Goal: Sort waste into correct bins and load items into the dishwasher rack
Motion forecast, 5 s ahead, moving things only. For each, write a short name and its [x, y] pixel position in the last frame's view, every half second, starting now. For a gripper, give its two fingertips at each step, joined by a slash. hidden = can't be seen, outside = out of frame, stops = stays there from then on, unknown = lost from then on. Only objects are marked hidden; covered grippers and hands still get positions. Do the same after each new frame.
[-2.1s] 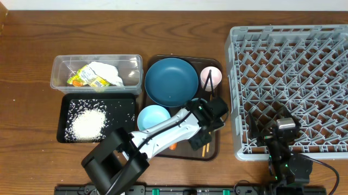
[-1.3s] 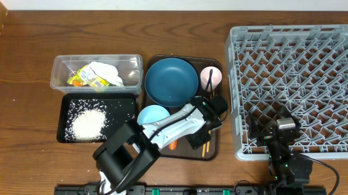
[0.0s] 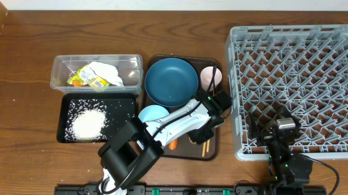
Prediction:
brown textured mushroom: [194, 136] hidden hidden [101, 107] [101, 107] hidden [101, 107] stops
light blue bowl: [154, 121] [154, 121] [154, 121] [154, 121] [154, 121] [154, 121] [154, 121] [155, 128] stops
robot's left gripper: [192, 135]/[195, 138] [180, 121]/[182, 123] [119, 96]/[121, 96] [97, 107]/[99, 106] [93, 111]/[108, 105] [111, 112]/[133, 110] [138, 127]/[165, 133] [163, 135]/[185, 144] [163, 140]/[182, 148] [160, 124]/[180, 133] [174, 138]/[192, 148]

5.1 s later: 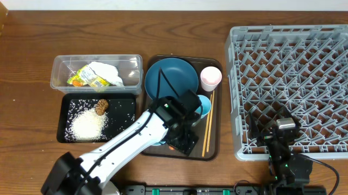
light blue bowl: [155, 129] [155, 127] [153, 121] stops
robot's left gripper: [172, 141]/[190, 151] [166, 146]/[184, 156] [164, 137]/[181, 148] [167, 133]/[183, 144] [167, 135]/[183, 145] [169, 141]/[180, 147] [170, 141]/[179, 147] [170, 144]/[175, 147] [169, 137]/[184, 145] [170, 145]/[182, 152] [172, 145]/[179, 149]

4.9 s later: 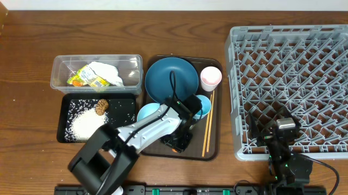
orange carrot: [179, 135] [179, 135] [179, 135] [182, 136] [182, 134] hidden [79, 106] [87, 109] [90, 112] [91, 115] [91, 119]
robot's left gripper: [172, 146]/[179, 150] [171, 138]/[188, 147] [173, 145]/[184, 150] [178, 145]/[181, 147] [169, 139]/[173, 140] [111, 109]/[115, 107] [84, 109]/[86, 106] [92, 116]/[94, 113] [95, 117]/[100, 109] [94, 118]/[101, 109] [101, 106]/[111, 99]

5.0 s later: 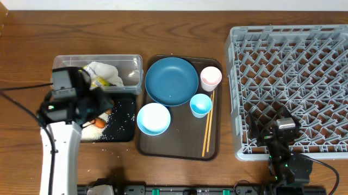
light blue cup: [201, 106] [201, 106] [201, 106] [201, 106] [201, 106] [201, 106] [201, 106] [199, 107] [197, 107] [180, 82] [170, 71]
robot's left gripper: [101, 106]/[111, 99] [157, 96]/[168, 96] [179, 99]/[189, 99] [172, 73]/[185, 75] [179, 93]/[192, 97] [181, 99]/[194, 103] [182, 103]/[195, 106] [187, 104]/[190, 105] [187, 104]/[187, 104] [168, 81]/[169, 81] [152, 61]/[152, 61]

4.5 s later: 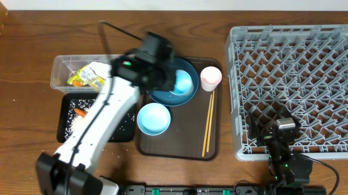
light blue cup: [180, 82] [170, 71] [163, 63] [165, 61] [175, 53] [177, 45] [184, 47] [185, 48] [187, 49] stops
robot's left gripper: [168, 81]/[169, 81] [152, 61]/[152, 61] [151, 59]/[151, 59] [153, 57]/[153, 57] [163, 45]/[163, 45] [164, 42]/[164, 42] [174, 45]/[174, 45] [174, 45]/[175, 45] [178, 47]/[178, 47] stops
robot's right gripper: [251, 113]/[282, 108] [251, 113]/[282, 108] [251, 113]/[281, 108] [251, 112]/[282, 104] [234, 88]/[252, 63] [224, 89]/[227, 63] [208, 79]/[208, 53] [195, 73]/[196, 45] [191, 69]/[192, 44] [188, 65]/[190, 45] [188, 63]/[190, 45]

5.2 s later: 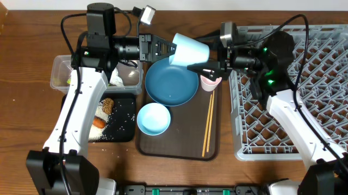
light blue cup: [189, 51] [188, 52] [188, 53] [188, 52] [188, 51] [188, 50] [205, 39] [239, 35] [282, 40] [307, 45] [299, 58]
robot's left gripper: [179, 48]/[179, 48] [179, 48]/[179, 48] [179, 48]/[179, 48] [178, 48]/[179, 48] [178, 52]/[178, 51] [175, 51]/[178, 50] [165, 53]/[169, 52] [159, 60]/[164, 59] [157, 61]/[162, 60] [157, 65]/[162, 63] [156, 66]/[161, 65]
robot's right gripper: [188, 64]/[190, 43] [188, 65]/[190, 42] [188, 67]/[189, 47] [188, 64]/[189, 48] [189, 62]/[190, 46] [189, 60]/[191, 44] [204, 47]/[207, 34] [242, 35]/[249, 30] [285, 41]/[300, 44] [305, 48]/[322, 51] [294, 59]/[310, 62]

